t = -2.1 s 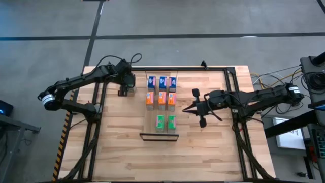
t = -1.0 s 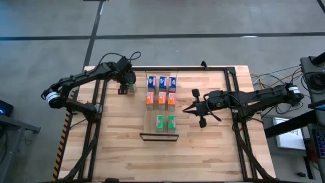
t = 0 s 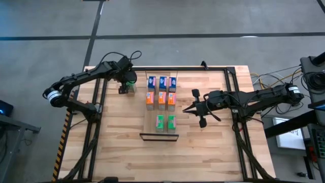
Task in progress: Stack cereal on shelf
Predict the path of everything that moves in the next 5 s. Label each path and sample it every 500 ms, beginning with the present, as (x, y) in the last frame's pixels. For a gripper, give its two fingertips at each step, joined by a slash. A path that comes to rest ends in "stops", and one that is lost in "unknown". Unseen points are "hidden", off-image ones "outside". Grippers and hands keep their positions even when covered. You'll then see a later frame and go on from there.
green cereal box: (131, 87) (131, 87) (131, 87) (130, 87) (130, 88) (131, 96) (135, 110) (141, 117) (145, 119) stops
robot's left gripper: (129, 77)/(129, 87) (129, 80)/(129, 86) (129, 80)/(129, 86) (129, 81)/(128, 87) (127, 81)/(126, 87) (127, 89)/(126, 95) (131, 103)/(130, 109) (139, 111)/(137, 117) (143, 114)/(141, 119) (145, 114)/(142, 120) (147, 114)/(144, 120)

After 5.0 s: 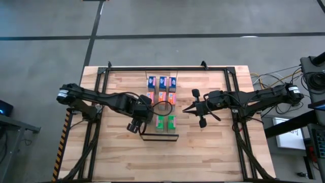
robot's left gripper: (147, 114)/(144, 120) (143, 113)/(140, 119) (138, 102)/(137, 103) (138, 103)/(138, 103) (140, 104)/(140, 104) (140, 105)/(140, 105) (141, 105)/(141, 105) (142, 106)/(142, 106) stops

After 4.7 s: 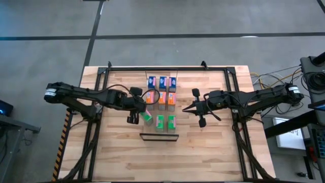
robot's left gripper: (143, 107)/(143, 107) (145, 106)/(145, 106) (150, 111)/(150, 111) (152, 113)/(152, 113) (151, 113)/(151, 113) (151, 113)/(151, 113) (152, 115)/(152, 115) (147, 107)/(147, 107) (143, 105)/(143, 105) (142, 105)/(142, 105) (145, 107)/(145, 107)

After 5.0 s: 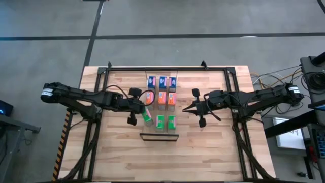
robot's left gripper: (145, 107)/(145, 107) (146, 109)/(146, 109) (147, 110)/(147, 110) (148, 112)/(148, 112) (148, 108)/(148, 108) (149, 110)/(149, 110) (149, 111)/(149, 111) (149, 113)/(149, 113) stops

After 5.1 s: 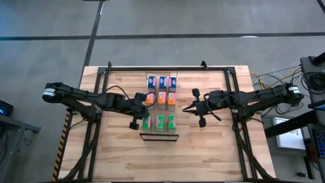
robot's left gripper: (149, 114)/(149, 114) (149, 114)/(149, 114) (144, 111)/(144, 111) (138, 110)/(138, 110) (133, 108)/(133, 108) (127, 105)/(127, 105) (124, 102)/(124, 102) (125, 102)/(125, 102) (129, 107)/(129, 107) stops
robot's right gripper: (182, 111)/(182, 111) (182, 111)/(182, 111) (182, 111)/(182, 111) (186, 108)/(186, 108) (197, 107)/(197, 107) (203, 105)/(203, 105) (207, 104)/(207, 104) (208, 103)/(208, 103) (205, 104)/(205, 104) stops

